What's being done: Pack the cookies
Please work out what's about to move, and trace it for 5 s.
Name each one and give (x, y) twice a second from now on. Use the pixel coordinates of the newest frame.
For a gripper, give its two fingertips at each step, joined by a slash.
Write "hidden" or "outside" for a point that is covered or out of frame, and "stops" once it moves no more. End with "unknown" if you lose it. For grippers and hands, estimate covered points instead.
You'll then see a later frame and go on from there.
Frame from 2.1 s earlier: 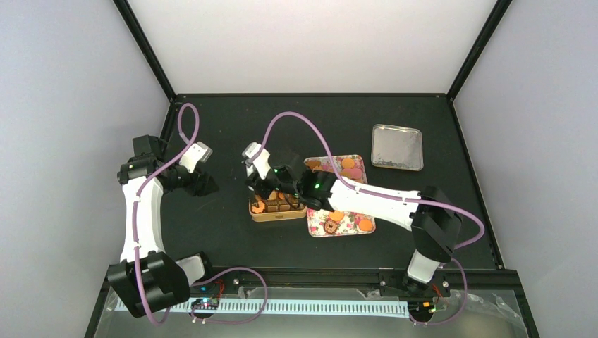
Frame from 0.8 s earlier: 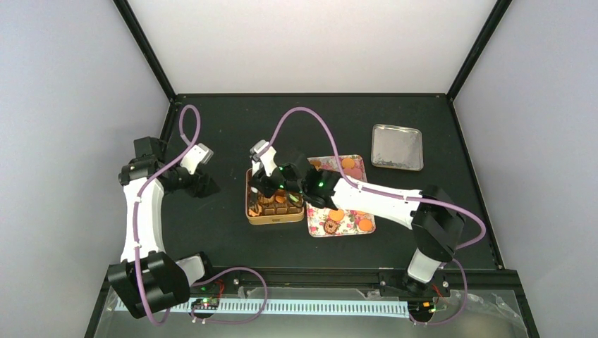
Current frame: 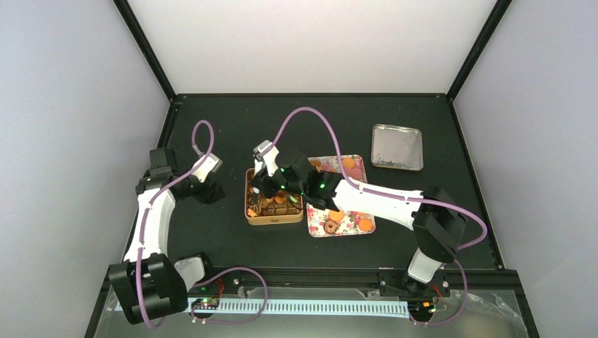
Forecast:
white-handled metal tongs: (261, 190) (259, 190) (255, 190) (255, 190) (258, 190) (255, 192) (256, 198) (256, 199) (254, 205) (249, 210) (270, 193)
left gripper: (221, 200)/(225, 195) (232, 202)/(237, 197) (241, 203)/(245, 198) (242, 203)/(246, 198) (242, 203)/(246, 198) (241, 203)/(245, 198) (237, 204)/(241, 200) (231, 203)/(235, 198) stops
right gripper: (253, 186)/(268, 193) (252, 186)/(267, 193) (247, 185)/(263, 193) (247, 185)/(263, 193) (250, 185)/(265, 193) (246, 187)/(262, 197) (247, 194)/(263, 205) (247, 195)/(263, 206) (245, 202)/(261, 215) (241, 207)/(257, 221) (262, 190)/(277, 202)

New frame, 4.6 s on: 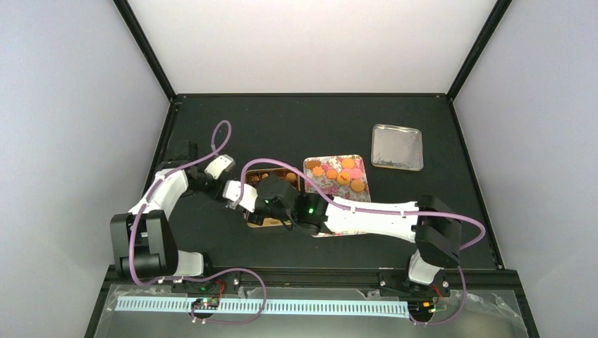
white-handled metal tongs: (249, 211) (273, 191) (297, 170) (322, 150) (320, 153) (320, 153) (284, 182) (273, 191) (264, 197) (299, 171) (331, 147)
orange swirl cookie: (318, 172) (318, 172) (318, 172) (318, 172) (318, 172) (315, 168) (282, 198) (274, 205) (268, 212) stops
brown flower-shaped cookie: (313, 164) (313, 164) (313, 164) (313, 164) (313, 164) (313, 164) hidden hidden (313, 164) (305, 154) (297, 144)
right gripper: (240, 208)/(256, 221) (265, 188)/(280, 199) (290, 167)/(304, 177) (314, 147)/(328, 155) (313, 150)/(325, 159) (313, 150)/(326, 161) (277, 180)/(292, 193) (266, 187)/(282, 200) (257, 193)/(273, 206) (290, 166)/(307, 176) (321, 142)/(339, 149)

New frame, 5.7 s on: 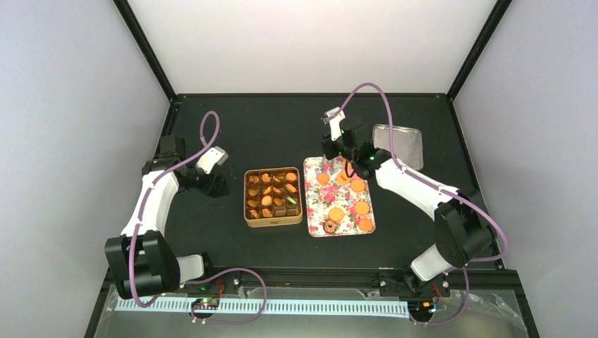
white-handled metal tongs: (331, 154) (331, 154) (329, 155) (328, 157) (327, 157) (324, 158) (298, 176) (283, 188) (282, 191) (302, 184) (333, 172)
small round orange cookie: (323, 178) (323, 178) (323, 178) (321, 176) (320, 176) (316, 175) (294, 192) (282, 205) (281, 211) stops
right gripper: (323, 149)/(337, 156) (324, 149)/(338, 156) (321, 148)/(336, 158) (320, 149)/(334, 160) (318, 149)/(332, 160) (315, 151)/(329, 163) (289, 169)/(305, 182) (274, 181)/(290, 193) (273, 183)/(289, 195) (293, 175)/(308, 189) (326, 162)/(339, 177)

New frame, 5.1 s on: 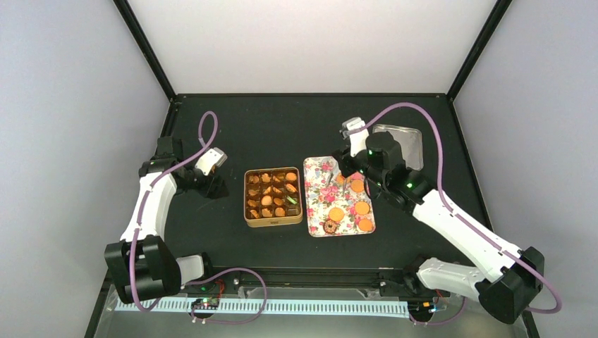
white-handled metal tongs: (342, 168) (343, 189) (344, 194) (343, 193) (337, 187) (328, 178) (318, 170) (298, 186) (293, 187) (292, 177) (292, 168)
left gripper: (224, 197)/(229, 193) (225, 198)/(230, 194) (225, 198)/(230, 194) (225, 198)/(230, 194) (234, 201)/(238, 192) (249, 206)/(252, 189) (265, 211)/(266, 186) (274, 218)/(277, 196) (278, 222)/(280, 213) (280, 213)/(282, 206) (281, 203)/(283, 196)
right gripper: (335, 158)/(348, 174) (335, 177)/(350, 193) (335, 182)/(349, 199) (334, 182)/(347, 199) (328, 177)/(342, 194) (318, 169)/(335, 185) (307, 161)/(327, 175) (292, 169)/(296, 181) (283, 173)/(283, 184) (293, 163)/(286, 183) (300, 154)/(286, 180)

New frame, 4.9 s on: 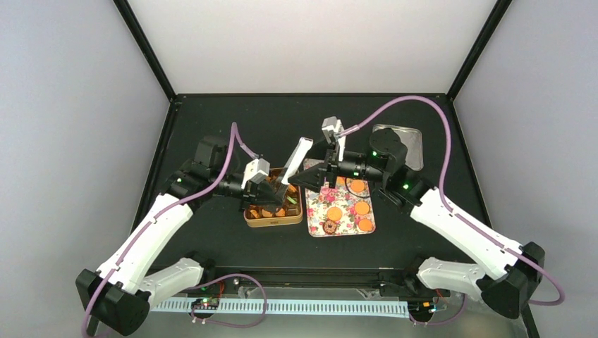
white-handled metal tongs: (292, 168) (292, 169) (305, 166) (319, 170) (335, 178) (338, 185) (337, 194) (336, 198) (334, 191) (325, 185) (305, 181)
left gripper: (281, 203)/(283, 196) (282, 203)/(284, 196) (276, 206)/(282, 191) (259, 203)/(268, 187) (234, 196)/(245, 185) (227, 195)/(239, 185) (227, 195)/(239, 184) (227, 194)/(239, 184) (227, 194)/(239, 185) (240, 199)/(247, 183) (265, 211)/(265, 187)
right gripper: (305, 151)/(290, 180) (283, 169)/(282, 180) (297, 166)/(296, 176) (312, 170)/(316, 182) (328, 177)/(340, 193) (331, 183)/(346, 200) (329, 191)/(344, 206) (328, 194)/(342, 208) (326, 186)/(341, 202) (318, 178)/(328, 193) (299, 173)/(301, 183)

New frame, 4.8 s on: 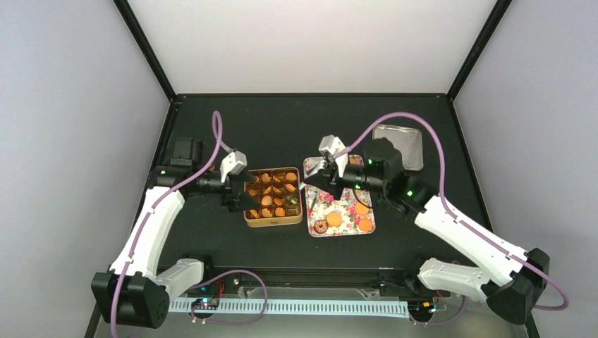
white-handled metal tongs: (311, 181) (301, 185) (296, 191) (292, 196) (297, 179) (296, 173) (296, 174) (296, 174) (297, 175) (301, 176) (307, 176)
left gripper: (261, 207)/(259, 181) (269, 217)/(270, 197) (274, 225)/(276, 213) (280, 232)/(283, 227) (283, 211)/(286, 205) (286, 205)/(288, 199) (286, 206)/(288, 201) (286, 206)/(288, 201) (286, 206)/(288, 201) (285, 207)/(288, 196) (281, 208)/(287, 189)
right gripper: (306, 174)/(307, 184) (295, 172)/(297, 188) (289, 171)/(292, 194) (284, 170)/(287, 199) (309, 155)/(297, 182) (304, 168)/(291, 192) (293, 166)/(287, 186) (292, 167)/(285, 184) (290, 167)/(286, 180) (294, 168)/(292, 179) (300, 169)/(301, 179)

